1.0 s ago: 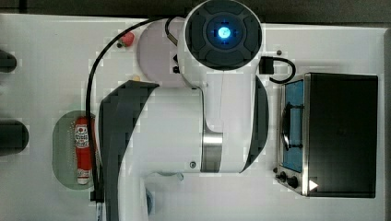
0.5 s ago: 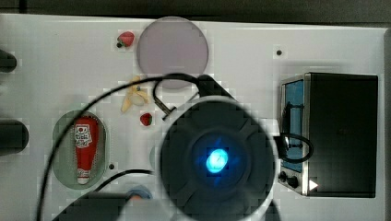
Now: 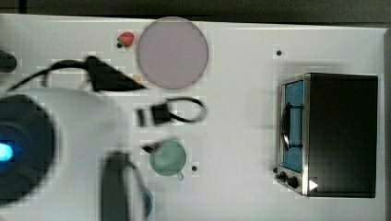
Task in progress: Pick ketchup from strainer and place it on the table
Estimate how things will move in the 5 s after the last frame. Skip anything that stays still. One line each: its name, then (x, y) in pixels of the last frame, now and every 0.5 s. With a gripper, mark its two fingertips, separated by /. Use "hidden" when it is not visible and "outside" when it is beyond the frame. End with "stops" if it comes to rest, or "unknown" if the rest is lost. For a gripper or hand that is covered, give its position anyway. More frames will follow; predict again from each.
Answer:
red ketchup bottle: hidden (86, 148) (86, 148) (86, 148) (86, 148) (86, 148) (86, 148) (78, 147) (64, 146) (82, 140) hidden
gripper: (150, 131)/(111, 107) (74, 142)/(35, 135) (55, 154)/(18, 154) (75, 150)/(44, 152) (88, 147)/(59, 147) (93, 143)/(67, 143) (92, 142)/(74, 142) (82, 148)/(63, 146) (63, 148)/(40, 145) (99, 131)/(76, 129) (177, 100)/(153, 97)

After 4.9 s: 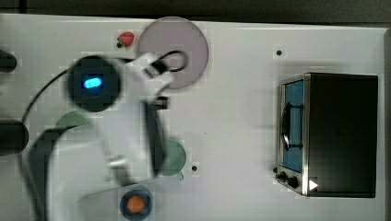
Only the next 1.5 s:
red ketchup bottle: hidden hidden (224, 123) (213, 128)
gripper: (155, 104)/(131, 102) (231, 106)/(208, 101) (231, 124)/(211, 119) (215, 129)/(191, 125)

